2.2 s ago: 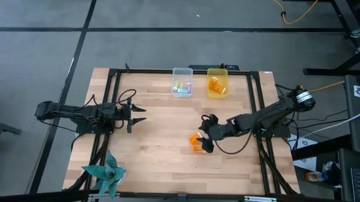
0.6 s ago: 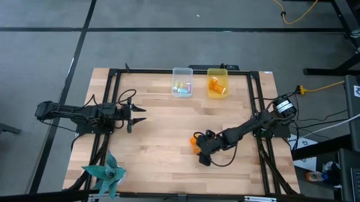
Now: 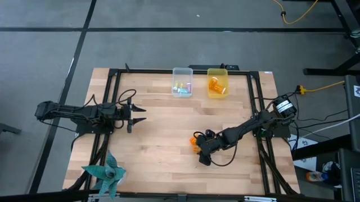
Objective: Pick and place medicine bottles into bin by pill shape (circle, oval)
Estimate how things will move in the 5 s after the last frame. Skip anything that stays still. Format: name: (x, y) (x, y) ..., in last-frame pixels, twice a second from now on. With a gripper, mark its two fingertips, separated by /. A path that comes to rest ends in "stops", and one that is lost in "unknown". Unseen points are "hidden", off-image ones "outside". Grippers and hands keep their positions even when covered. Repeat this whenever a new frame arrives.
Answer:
orange pill bottle: (199, 149) (192, 158) (204, 129) (215, 101) (217, 86) (215, 84) stops
robot's right gripper: (198, 155)/(200, 146) (191, 161)/(191, 154) (189, 108)/(194, 102) (220, 83)/(226, 80) (209, 80)/(215, 77) (213, 80)/(220, 75) (203, 90)/(209, 83) (195, 120)/(198, 111) (196, 137)/(194, 127) (196, 147)/(193, 137) (198, 147)/(196, 137)

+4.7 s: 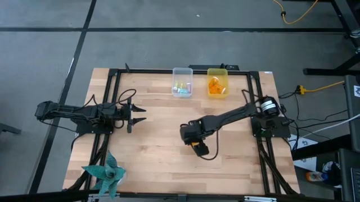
orange pill bottle: (196, 141) (197, 141) hidden hidden hidden (220, 85) (220, 84) (220, 84) hidden hidden hidden
robot's right gripper: (196, 148)/(193, 138) (199, 146)/(198, 137) (204, 134)/(203, 128) (213, 104)/(214, 99) (230, 90)/(235, 85) (216, 82)/(221, 80) (216, 82)/(224, 78) (213, 85)/(220, 81) (210, 92)/(216, 89) (215, 85)/(222, 82) (204, 88)/(210, 84)

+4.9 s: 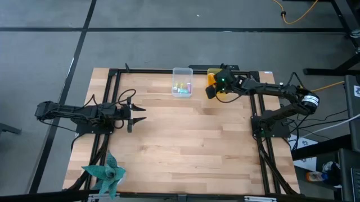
robot's right gripper: (208, 88)/(214, 85) (206, 98)/(208, 90) (215, 106)/(216, 96) (215, 113)/(217, 104) (226, 115)/(226, 106) (227, 118)/(227, 108) (227, 125)/(225, 115) stops

